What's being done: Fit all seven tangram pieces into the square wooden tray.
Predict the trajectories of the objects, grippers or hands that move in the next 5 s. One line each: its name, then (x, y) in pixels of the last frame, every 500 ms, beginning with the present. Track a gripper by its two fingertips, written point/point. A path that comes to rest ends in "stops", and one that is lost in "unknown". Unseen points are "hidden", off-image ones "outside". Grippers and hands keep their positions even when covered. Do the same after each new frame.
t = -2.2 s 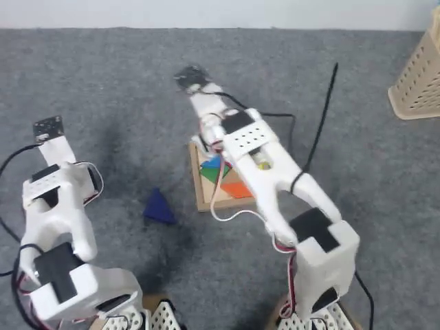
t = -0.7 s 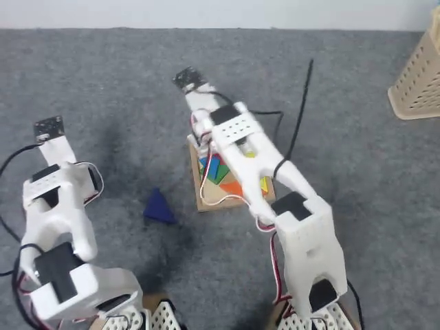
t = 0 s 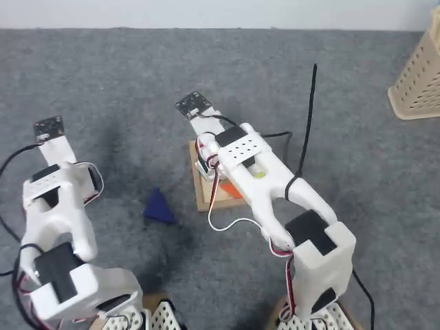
dark blue medium triangle: (159, 209) (159, 209) (159, 209) (159, 209) (159, 209) (159, 209) (158, 209) (152, 213) (142, 214) (136, 213) (134, 214)
left gripper: (87, 193)/(93, 190) (87, 193)/(93, 190) (87, 193)/(93, 190) (88, 192)/(96, 189) (98, 190)/(114, 189) (126, 202)/(149, 202) (142, 207)/(166, 208) (144, 203)/(159, 203) (139, 196)/(147, 197) (133, 198)/(143, 200) (130, 204)/(143, 207)
right gripper: (210, 174)/(217, 170) (207, 172)/(214, 168) (203, 168)/(209, 164) (207, 162)/(214, 158) (260, 201)/(268, 197) (297, 236)/(305, 232) (309, 250)/(317, 246) stops

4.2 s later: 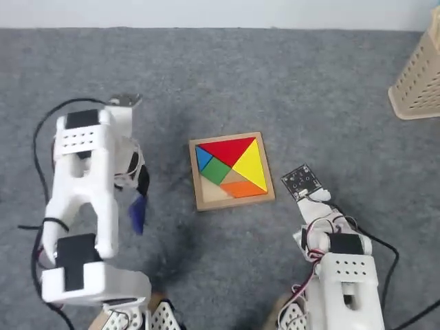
dark blue medium triangle: (137, 212) (135, 214) (133, 215) (131, 216) (131, 216) (132, 216) (135, 219) (146, 215) (146, 212) (140, 212) (160, 199)
left gripper: (135, 194)/(143, 195) (132, 201)/(143, 203) (129, 207)/(142, 210) (126, 212)/(141, 216) (120, 208)/(136, 212) (115, 204)/(130, 208) (126, 219)/(140, 223) (137, 215)/(151, 219) (135, 203)/(149, 208) (136, 206)/(151, 212) (158, 191)/(167, 194)

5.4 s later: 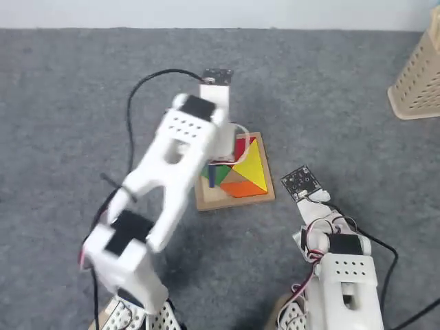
dark blue medium triangle: (212, 171) (220, 174) (218, 176) (217, 177) (217, 177) (212, 185) (207, 188) (207, 188) (212, 191) (216, 194) (217, 194)
left gripper: (209, 162)/(217, 163) (216, 167)/(225, 166) (214, 162)/(223, 160) (215, 152)/(228, 152) (227, 167)/(240, 173) (215, 168)/(227, 172) (207, 175)/(219, 177) (184, 175)/(195, 178) (195, 184)/(204, 186) (204, 189)/(213, 191) (209, 187)/(217, 190)

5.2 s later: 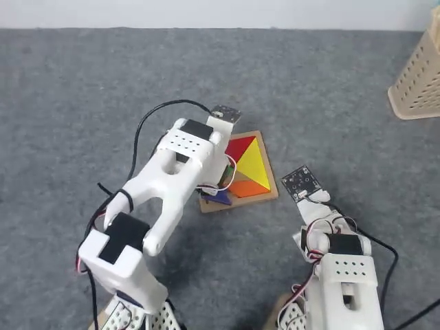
left gripper: (211, 187)/(219, 190) (227, 196)/(236, 199) (228, 195)/(236, 198) (228, 195)/(237, 198) (218, 194)/(227, 197) (208, 193)/(217, 196) (197, 192)/(206, 195) (206, 199)/(215, 202) (217, 203)/(226, 206) (219, 199)/(228, 203) (215, 189)/(224, 192)

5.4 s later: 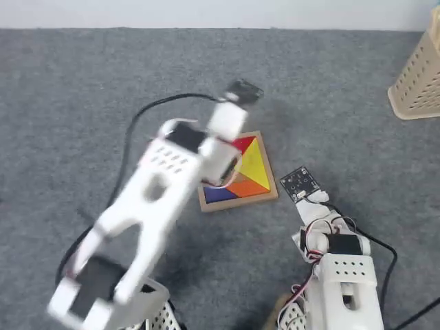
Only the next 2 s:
left gripper: (212, 180)/(221, 184) (179, 191)/(188, 193) (146, 202)/(154, 203) (140, 230)/(148, 231) (140, 237)/(148, 237)

